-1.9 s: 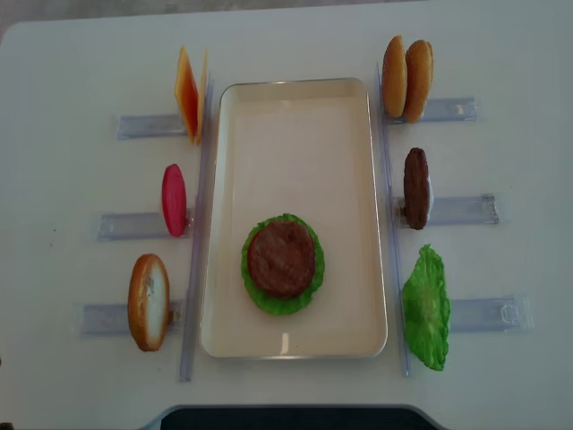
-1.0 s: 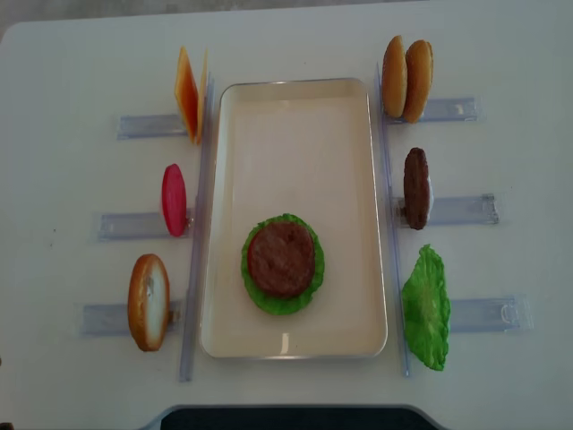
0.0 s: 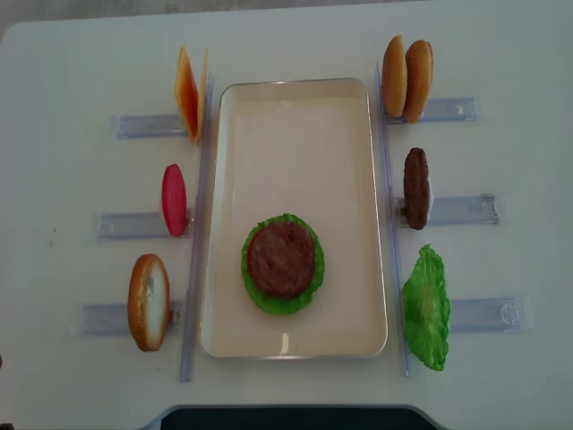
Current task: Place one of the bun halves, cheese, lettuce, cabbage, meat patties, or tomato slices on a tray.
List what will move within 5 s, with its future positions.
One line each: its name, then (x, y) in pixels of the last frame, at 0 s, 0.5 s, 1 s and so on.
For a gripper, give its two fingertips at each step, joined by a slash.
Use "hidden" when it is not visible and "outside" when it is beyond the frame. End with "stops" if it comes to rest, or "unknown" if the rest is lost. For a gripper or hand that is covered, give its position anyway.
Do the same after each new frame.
black robot gripper: outside outside (32, 308)/(19, 309) (45, 220)/(14, 224) (59, 132)/(9, 139) (86, 69)/(26, 78) (139, 50)/(83, 60) (182, 43)/(130, 54) (208, 57)/(158, 69) (232, 71)/(184, 82) (238, 76)/(192, 87)

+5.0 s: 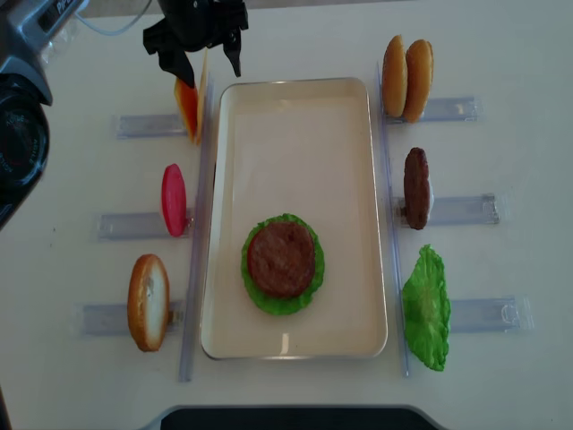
orange cheese slice: (202, 97) (202, 97) (202, 97) (202, 97) (202, 97) (200, 96) (198, 95) (185, 101) (152, 121) (119, 141) (136, 166)
black robot gripper: (238, 76)/(192, 88) (235, 78)/(189, 88) (235, 85)/(190, 93) (232, 86)/(189, 93) (227, 88)/(192, 94) (217, 86)/(191, 89) (206, 85)/(191, 85) (187, 92)/(178, 91) (153, 116)/(144, 116) (119, 140)/(109, 141) (133, 169)/(124, 172)

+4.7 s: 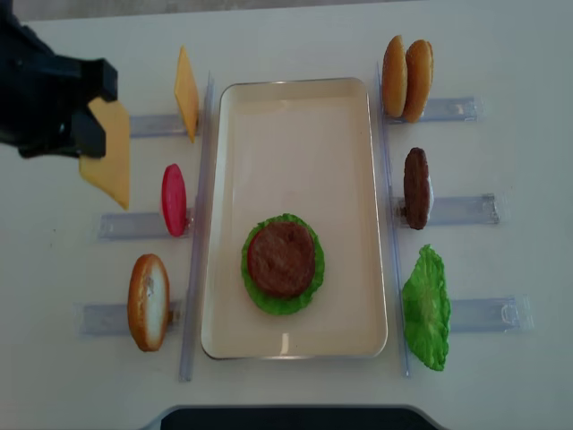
orange cheese slice: (105, 150) (161, 179) (217, 209) (266, 235) (280, 229) (292, 218) (296, 212) (291, 214) (264, 218) (262, 243) (271, 243)
black robot gripper: (104, 150)/(94, 152) (157, 183)/(148, 187) (209, 216)/(202, 222) (256, 245)/(249, 253) (270, 239)/(264, 245) (283, 227)/(276, 233) (287, 220)/(281, 227) (282, 220)/(276, 226) (255, 224)/(249, 231) (254, 246)/(247, 253) (261, 245)/(254, 253)

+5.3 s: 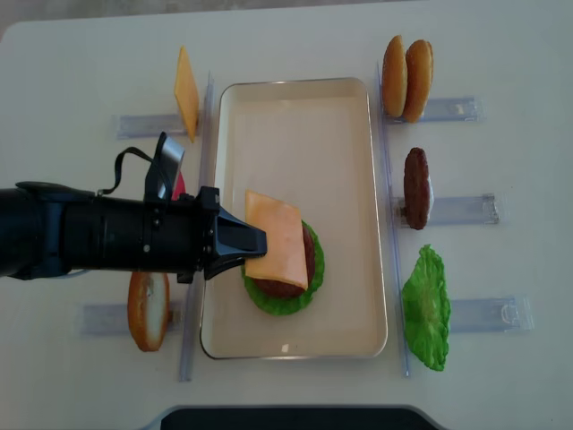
orange cheese slice: (276, 239) (273, 237) (273, 241) (273, 232) (275, 236) (275, 241) (275, 245) (273, 245) (271, 245) (270, 248) (268, 256)
black robot gripper: (266, 242)/(259, 250) (264, 240)/(257, 248) (264, 244)/(257, 252) (265, 235)/(258, 243) (266, 240)/(259, 248) (266, 244)/(259, 252) (267, 248)/(260, 255) (265, 247)/(258, 255) (264, 247)/(257, 255) (266, 248)/(256, 260) (268, 251)/(250, 272)

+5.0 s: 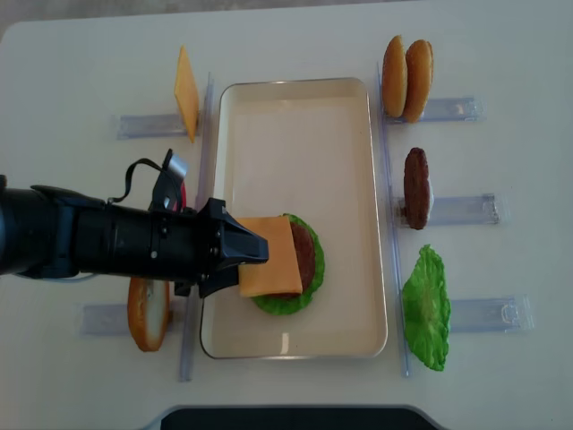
black robot gripper: (269, 251)/(250, 273) (271, 249)/(244, 283) (271, 246)/(243, 279) (270, 243)/(242, 276) (260, 220)/(231, 248) (249, 168)/(218, 191) (207, 119)/(169, 132) (136, 146)/(94, 149) (54, 163)/(18, 170) (25, 152)/(3, 160) (13, 156)/(0, 162)

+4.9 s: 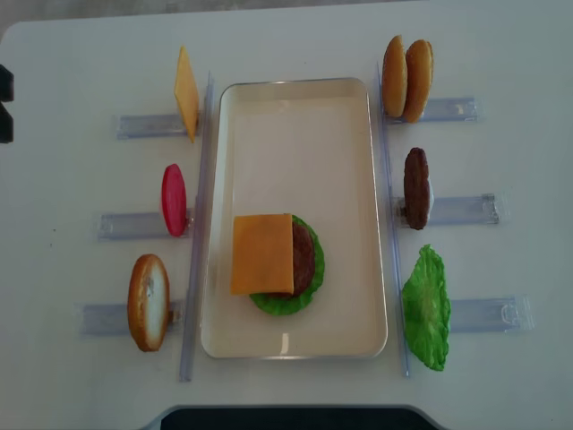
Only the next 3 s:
black robot gripper: (11, 141)/(0, 148) (20, 207)/(0, 209) (29, 273)/(0, 270) (38, 339)/(0, 331) (46, 344)/(0, 335) (48, 345)/(1, 336) (42, 344)/(5, 336)

